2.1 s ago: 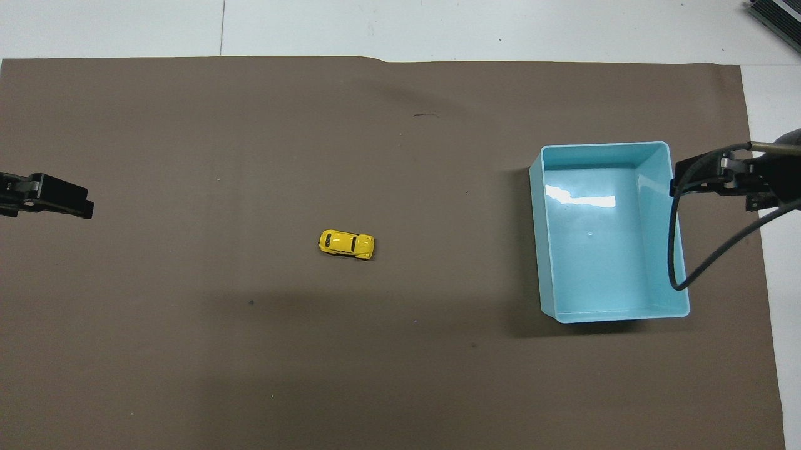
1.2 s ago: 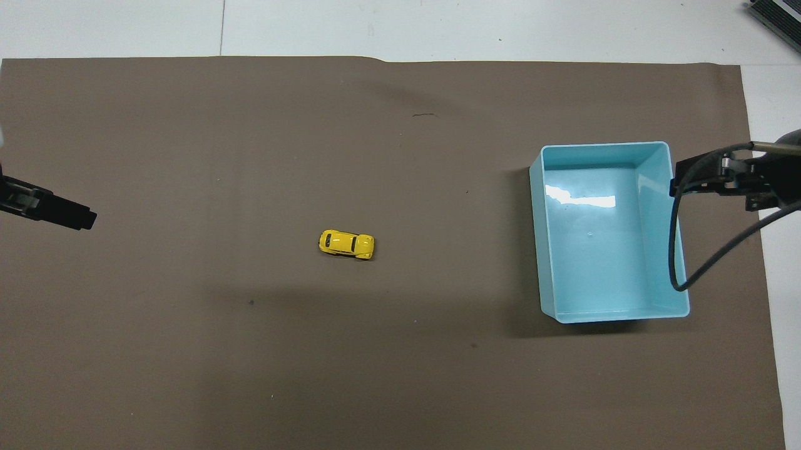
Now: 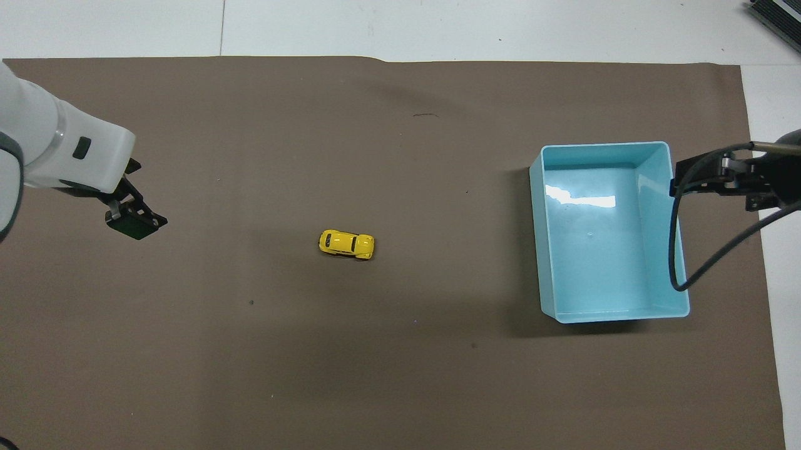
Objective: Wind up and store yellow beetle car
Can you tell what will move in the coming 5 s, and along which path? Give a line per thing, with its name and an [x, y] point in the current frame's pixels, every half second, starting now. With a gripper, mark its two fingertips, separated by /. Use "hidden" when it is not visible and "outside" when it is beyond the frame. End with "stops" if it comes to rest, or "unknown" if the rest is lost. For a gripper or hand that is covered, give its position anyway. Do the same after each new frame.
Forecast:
yellow beetle toy car: [347, 244] [347, 244] [347, 244] [347, 244] [347, 244] [347, 244] [347, 244] [347, 244] [336, 240] [317, 237] [297, 236]
robot's left gripper: [156, 221]/[132, 169] [221, 222]/[204, 172] [275, 224]/[265, 177] [311, 235]/[305, 188] [325, 245]/[322, 199] [351, 273]/[350, 229] [342, 263]/[341, 232] [341, 257]/[340, 236] [337, 255]/[336, 235] [309, 249]/[309, 229] [292, 247]/[292, 226]

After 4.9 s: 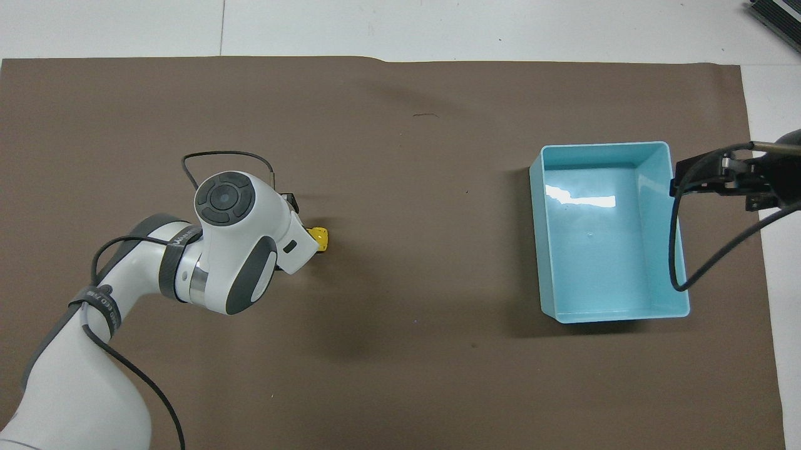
yellow beetle toy car: [300, 236] [276, 234] [262, 231] [278, 237] [340, 248] [400, 257] [413, 258] stops
robot's left gripper: [295, 247]/[295, 227] [268, 243]/[269, 223] [254, 241]/[255, 221] [251, 247]/[253, 216] [206, 228]/[199, 177] [160, 213]/[120, 173] [141, 194]/[79, 179] [84, 199]/[13, 192] [63, 201]/outside stops
robot's right gripper: [747, 201]/[675, 188] [747, 201]/[675, 188] [747, 201]/[675, 188] [747, 201]/[676, 188] [750, 201]/[678, 188] [758, 201]/[687, 187] [760, 197]/[689, 182] [689, 192]/[621, 188] [631, 193]/[574, 220] [555, 194]/[520, 245] [487, 197]/[469, 247]

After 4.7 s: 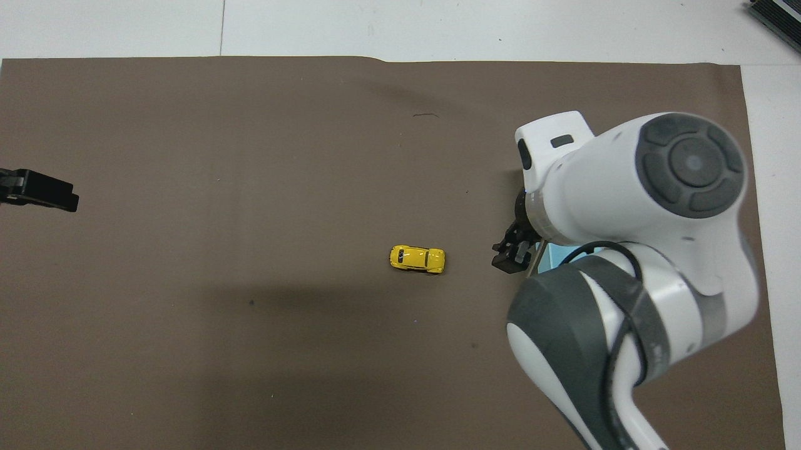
yellow beetle toy car: [417, 259] [417, 259] [417, 259] [417, 259] [417, 259] [417, 259] [417, 259] [415, 258] [415, 251] [450, 234] [528, 231]
robot's right gripper: [525, 193]/[500, 247] [471, 198]/[455, 247] [452, 206]/[439, 254] [435, 217]/[426, 262] [428, 226]/[420, 271] [421, 234]/[415, 278] [420, 238]/[415, 278] [419, 248]/[416, 268] [408, 241]/[405, 259] [455, 217]/[452, 238] [535, 219]/[533, 241]

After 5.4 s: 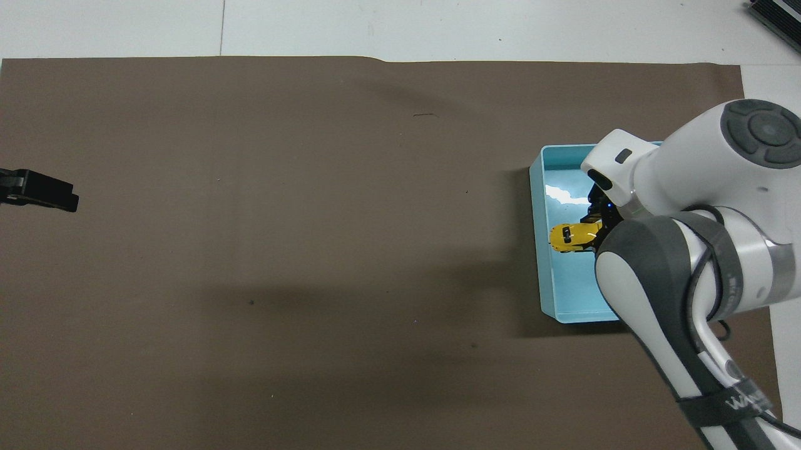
yellow beetle toy car: [584, 235] [615, 241] [609, 249] [600, 252] stops
robot's right gripper: [584, 222]/[587, 245] [616, 229]/[620, 251] [612, 236]/[615, 257] [603, 241]/[605, 261] [602, 241]/[604, 260] [611, 219]/[616, 266] [631, 196]/[627, 246] [660, 179]/[636, 228] [689, 164]/[656, 214] [700, 159]/[657, 204] [727, 168]/[670, 196]

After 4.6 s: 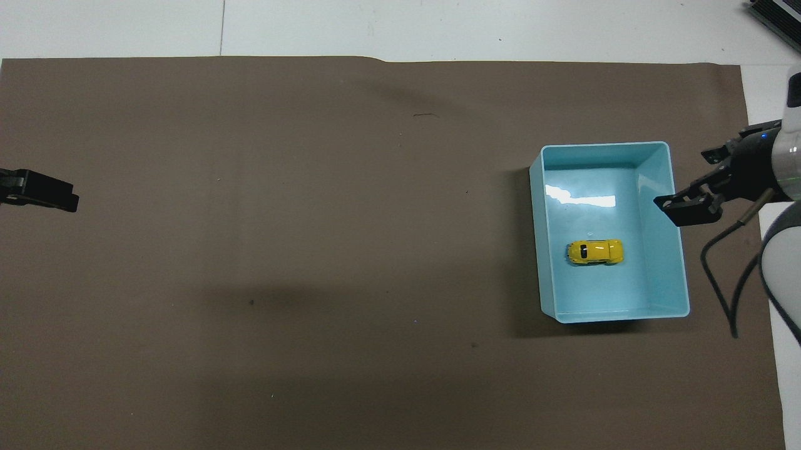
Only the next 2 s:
robot's right gripper: [705, 159]/[661, 202] [726, 174]/[666, 196] [736, 188]/[669, 188] [755, 199]/[684, 197] [755, 199]/[684, 198]

